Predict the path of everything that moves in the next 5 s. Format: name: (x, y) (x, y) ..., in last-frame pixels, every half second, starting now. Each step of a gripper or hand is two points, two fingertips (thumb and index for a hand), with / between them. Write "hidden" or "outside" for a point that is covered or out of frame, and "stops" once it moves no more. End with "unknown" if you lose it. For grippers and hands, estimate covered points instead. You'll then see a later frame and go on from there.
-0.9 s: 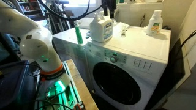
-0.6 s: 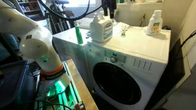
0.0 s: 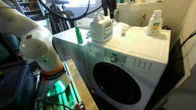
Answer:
human hand: outside outside outside (15, 35)/(17, 38) outside outside outside outside (6, 54)/(9, 56) outside (9, 57)/(12, 58)
gripper: (112, 19)/(106, 17) (113, 18)/(107, 16) outside outside (108, 3)/(101, 6) (111, 5)/(104, 9) (114, 13)/(107, 15) (109, 19)/(103, 19) (108, 23)/(101, 22) (110, 24)/(104, 25) (110, 25)/(105, 26)

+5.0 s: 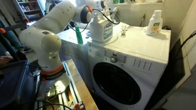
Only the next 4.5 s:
white paper towel: (118, 28) (118, 28) (118, 26) (120, 23) (123, 20) (126, 17) (130, 24) (133, 33) (135, 42) (134, 46)
gripper: (110, 25)/(105, 26) (110, 28)/(108, 28) (109, 25)/(109, 25) (111, 19)/(111, 19) (116, 16)/(115, 16) (118, 14)/(117, 15) (122, 18)/(121, 18) (127, 30)/(127, 30) (130, 37)/(130, 37) (127, 37)/(125, 36)

